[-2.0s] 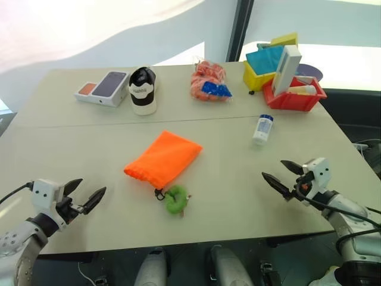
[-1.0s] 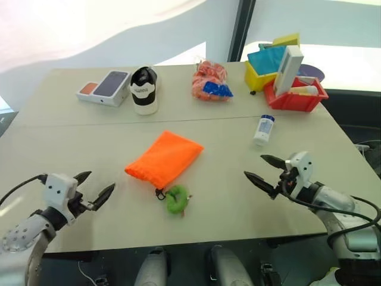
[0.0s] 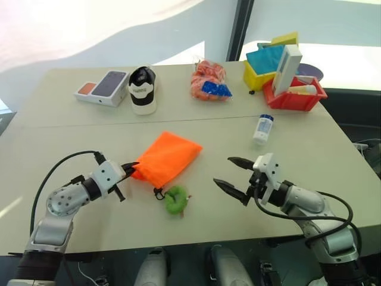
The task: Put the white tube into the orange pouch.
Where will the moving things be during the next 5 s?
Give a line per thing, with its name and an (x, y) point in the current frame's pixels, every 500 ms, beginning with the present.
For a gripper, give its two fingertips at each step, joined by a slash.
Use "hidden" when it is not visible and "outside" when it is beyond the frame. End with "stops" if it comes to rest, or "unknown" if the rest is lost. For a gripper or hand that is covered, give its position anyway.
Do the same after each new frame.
orange drawstring pouch: (166, 159) (169, 159) (175, 154) (175, 159) (173, 162) (175, 163) (178, 161) (178, 160) (180, 159) (180, 157) (181, 160)
white tube with blue cap: (263, 129) (263, 129) (263, 129) (261, 128) (254, 127) (229, 154) (203, 175) (194, 178) (188, 171) (183, 164) (183, 165)
green fuzzy ring: (176, 200) (176, 200) (176, 200) (176, 201) (175, 201) (177, 201) (178, 201) (182, 196) (188, 190) (192, 185) (197, 189)
left gripper: (139, 162)/(136, 169) (143, 170)/(145, 178) (168, 153)/(170, 161) (163, 150)/(166, 157) (160, 156)/(164, 163) (163, 159)/(166, 166) (171, 157)/(174, 164) (178, 157)/(182, 164) (188, 159)/(191, 166) (194, 161)/(196, 167) (187, 158)/(188, 161)
right gripper: (227, 159)/(213, 179) (265, 132)/(242, 141) (269, 128)/(249, 131) (268, 126)/(254, 131) (262, 129)/(249, 132) (242, 155)/(229, 164) (216, 172)/(205, 185) (204, 174)/(195, 187) (196, 166)/(189, 179) (188, 159)/(183, 171) (193, 160)/(184, 180)

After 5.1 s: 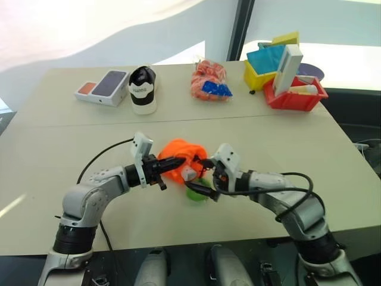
orange drawstring pouch: (182, 161) (182, 161) (183, 162) (185, 163) (187, 165) (187, 166) (189, 167) (189, 168) (190, 167) (188, 167) (183, 166)
green fuzzy ring: (198, 190) (200, 192) (215, 184) (241, 173) (254, 162) (255, 153) (247, 157) (244, 157) (240, 158) (245, 175) (235, 177)
left gripper: (185, 158)/(186, 160) (184, 158)/(184, 160) (180, 162)/(183, 170) (173, 169)/(181, 185) (186, 155)/(195, 176) (225, 146)/(230, 168) (227, 160)/(229, 180) (228, 157)/(232, 181) (219, 145)/(230, 171) (209, 148)/(217, 174) (197, 150)/(202, 176)
right gripper: (194, 160)/(185, 182) (202, 176)/(193, 199) (220, 177)/(213, 191) (246, 170)/(240, 179) (259, 162)/(253, 168) (261, 153)/(254, 160) (254, 156)/(247, 163) (251, 157)/(243, 164) (247, 158)/(240, 165) (252, 175)/(245, 182) (242, 178)/(234, 184)

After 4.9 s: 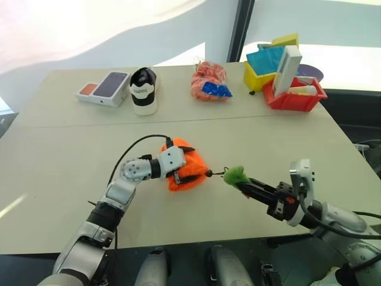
green fuzzy ring: (236, 177) (230, 178) (226, 179) (222, 177) (222, 163) (218, 166) (218, 166) (222, 166) (224, 169) (234, 186) (238, 190)
left gripper: (195, 149)/(201, 175) (202, 153)/(207, 179) (213, 157)/(213, 184) (215, 164)/(209, 190) (219, 146)/(221, 176) (207, 139)/(217, 170) (210, 156)/(229, 185) (207, 153)/(229, 181) (208, 150)/(229, 177) (199, 155)/(220, 175) (187, 165)/(201, 180)
right gripper: (243, 178)/(235, 184) (237, 178)/(229, 185) (233, 178)/(227, 187) (229, 175)/(223, 184) (230, 163)/(221, 170) (226, 166)/(217, 172) (227, 167)/(217, 173) (230, 166)/(220, 173) (232, 169)/(223, 176) (242, 185)/(234, 193) (248, 184)/(240, 198)

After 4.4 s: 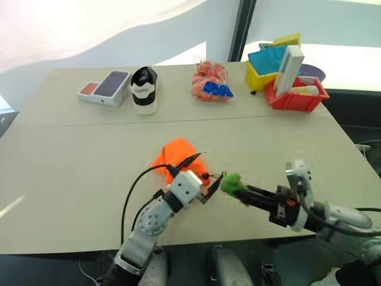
orange drawstring pouch: (180, 166) (180, 168) (180, 169) (172, 173) (165, 177) (164, 179) (166, 179) (168, 178) stops
green fuzzy ring: (233, 185) (237, 189) (241, 193) (226, 199) (200, 204) (198, 205) (222, 199) (233, 176) (231, 171) (230, 165) (229, 158)
left gripper: (201, 153)/(224, 174) (189, 163)/(204, 179) (177, 174)/(185, 184) (156, 179)/(157, 185) (145, 176)/(150, 192) (134, 177)/(141, 193) (133, 167)/(141, 184) (185, 156)/(188, 176) (189, 157)/(194, 179) (194, 158)/(200, 181) (198, 158)/(206, 180)
right gripper: (240, 185)/(233, 192) (246, 184)/(239, 197) (252, 184)/(245, 202) (255, 181)/(247, 204) (227, 180)/(220, 205) (208, 187)/(202, 206) (226, 188)/(223, 192) (239, 166)/(236, 170) (239, 160)/(236, 164) (239, 154)/(235, 158) (239, 147)/(235, 151)

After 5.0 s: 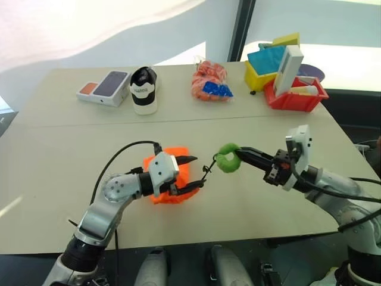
green fuzzy ring: (229, 158) (226, 158) (224, 157) (223, 154) (222, 147) (220, 140) (218, 139) (215, 140) (227, 140) (224, 157) (223, 161)
left gripper: (198, 158)/(206, 180) (195, 160)/(201, 179) (192, 162)/(196, 178) (191, 162)/(195, 177) (192, 160)/(198, 176) (193, 158)/(202, 174) (199, 162)/(207, 173) (201, 166)/(204, 170) (184, 174)/(186, 179) (174, 174)/(183, 191) (115, 148)/(133, 158)
right gripper: (239, 147)/(235, 151) (237, 147)/(232, 151) (235, 148)/(230, 151) (234, 144)/(229, 148) (232, 138)/(228, 141) (230, 132)/(226, 135) (228, 131)/(224, 134) (225, 133)/(221, 136) (236, 131)/(233, 134) (236, 143)/(225, 152) (258, 145)/(243, 156)

